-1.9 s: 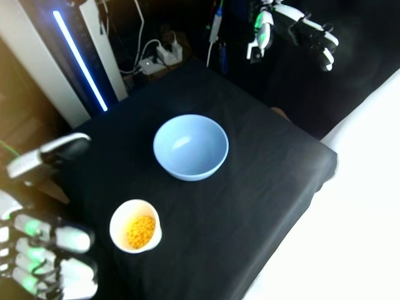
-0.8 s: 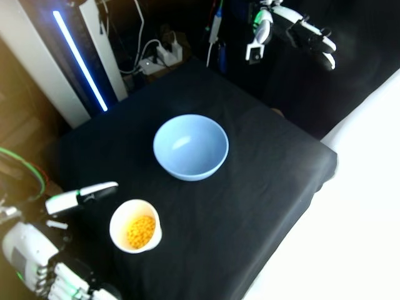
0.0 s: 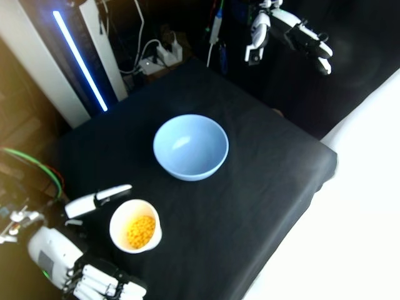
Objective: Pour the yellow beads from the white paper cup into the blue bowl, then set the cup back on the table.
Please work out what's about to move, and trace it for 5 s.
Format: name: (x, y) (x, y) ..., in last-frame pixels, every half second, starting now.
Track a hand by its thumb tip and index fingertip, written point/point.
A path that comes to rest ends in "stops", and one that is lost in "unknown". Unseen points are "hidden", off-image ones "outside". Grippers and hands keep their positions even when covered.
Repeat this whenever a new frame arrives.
white paper cup: (136, 226) (136, 226) (136, 226) (134, 229) (136, 219) (139, 207) (144, 188) (150, 172) (160, 166) (171, 161) (176, 156)
yellow beads: (141, 231) (141, 231) (141, 231) (141, 233) (141, 223) (143, 211) hidden hidden hidden hidden hidden
left robot hand: (131, 188)/(146, 289) (138, 184)/(157, 281) (146, 189)/(166, 281) (149, 198)/(169, 262) (150, 191)/(173, 245) (150, 180)/(176, 229) (149, 167)/(177, 205) (149, 155)/(181, 185) (155, 151)/(192, 178) (161, 147)/(203, 171) (165, 142)/(208, 166)
right robot hand: (257, 46)/(331, 56) (254, 48)/(329, 58) (252, 50)/(325, 61) (250, 52)/(322, 65) (250, 52)/(322, 66) (249, 52)/(322, 65) (246, 53)/(320, 66) (243, 55)/(319, 68) (243, 58)/(318, 70) (243, 62)/(318, 71) (243, 64)/(317, 75)

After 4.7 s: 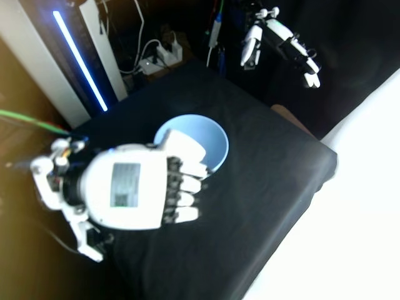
white paper cup: (175, 159) (177, 154) (179, 149) (181, 144) (169, 157) (157, 170) (141, 191) (120, 225) (120, 228) stops
left robot hand: (164, 145)/(207, 169) (166, 140)/(209, 164) (169, 135)/(210, 159) (172, 130)/(212, 154) (163, 142)/(203, 170) (154, 155)/(194, 186) (143, 173)/(179, 207) (130, 197)/(157, 236) (131, 200)/(159, 240) (130, 202)/(162, 243) (134, 196)/(174, 260)
right robot hand: (243, 64)/(317, 72) (243, 64)/(317, 76) (242, 63)/(317, 81) (242, 63)/(317, 85) (242, 64)/(316, 83) (241, 65)/(315, 80) (241, 66)/(314, 79) (241, 66)/(313, 79) (241, 66)/(314, 88) (241, 66)/(314, 86) (240, 66)/(312, 80)

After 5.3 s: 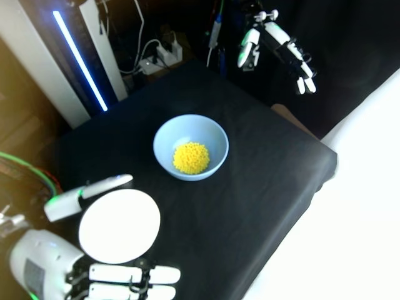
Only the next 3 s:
white paper cup: (119, 227) (119, 233) (144, 228) (164, 224) (165, 225) stops
left robot hand: (132, 179)/(179, 273) (129, 188)/(172, 277) (135, 191)/(174, 275) (134, 187)/(169, 268) (110, 160)/(140, 240) (85, 133)/(112, 212) (71, 116)/(94, 195)
right robot hand: (240, 66)/(311, 79) (239, 66)/(311, 79) (238, 69)/(308, 88) (236, 66)/(308, 90) (236, 45)/(317, 68) (235, 24)/(326, 45) (235, 11)/(331, 31)

